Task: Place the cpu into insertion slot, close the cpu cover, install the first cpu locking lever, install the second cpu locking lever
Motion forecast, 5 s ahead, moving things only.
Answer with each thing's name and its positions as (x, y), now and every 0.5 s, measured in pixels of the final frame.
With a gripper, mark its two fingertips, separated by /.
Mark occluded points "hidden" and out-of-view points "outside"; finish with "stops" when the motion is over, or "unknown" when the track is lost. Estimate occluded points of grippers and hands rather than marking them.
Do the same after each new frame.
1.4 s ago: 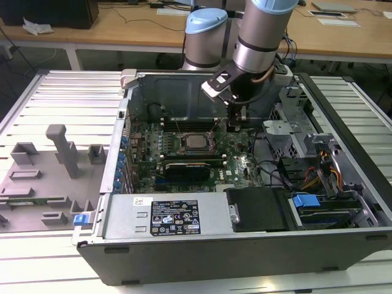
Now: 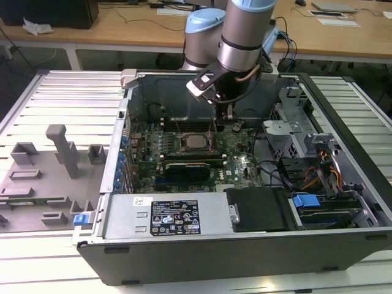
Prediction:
metal CPU socket cover: (209, 133) (206, 136) (202, 139) (198, 142) stops
gripper: (218, 130)/(218, 130) (214, 130)/(214, 129) (211, 129)/(211, 129) (210, 129)/(209, 129) (207, 130)/(207, 129) (201, 130)/(201, 130) stops

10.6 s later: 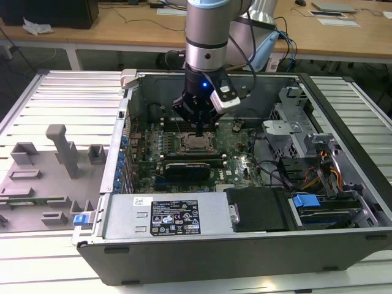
gripper: (199, 135)/(199, 135) (199, 135)/(199, 135) (199, 134)/(199, 134) (199, 134)/(199, 134) (199, 134)/(199, 134) (199, 134)/(199, 134) (196, 134)/(196, 134) (190, 132)/(190, 132) (190, 126)/(190, 126) (189, 126)/(188, 126) (185, 124)/(185, 124)

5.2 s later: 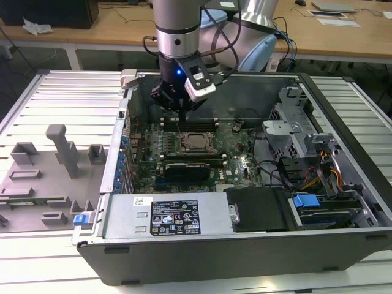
thin metal CPU locking lever: (177, 123) (177, 123) (177, 123) (177, 123) (177, 123) (177, 123) (178, 122) (180, 122) (183, 122) (191, 126) (194, 127)
gripper: (183, 123)/(183, 123) (178, 123)/(178, 123) (171, 122)/(171, 122) (169, 121)/(168, 121) (169, 116)/(168, 116) (169, 115)/(168, 115) (170, 115)/(169, 115) (177, 115)/(177, 115) (180, 115)/(180, 115) (182, 115)/(182, 115) (186, 115)/(185, 115)

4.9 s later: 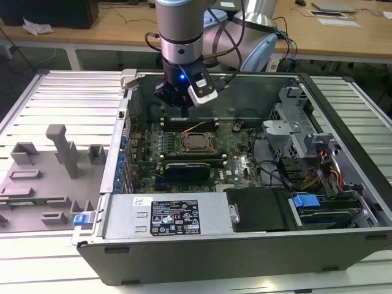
gripper: (184, 115)/(184, 115) (190, 116)/(190, 116) (191, 116)/(190, 116) (192, 117)/(192, 117) (194, 118)/(194, 118) (196, 119)/(196, 119) (199, 119)/(199, 119) stops

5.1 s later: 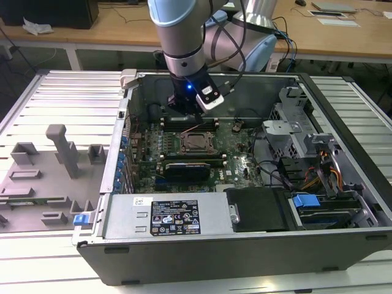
gripper: (199, 121)/(199, 121) (201, 123)/(200, 123) (201, 125)/(201, 125) (202, 126)/(201, 126) (201, 126)/(201, 126) (201, 126)/(201, 126) (201, 126)/(201, 126) (201, 127)/(201, 127) stops

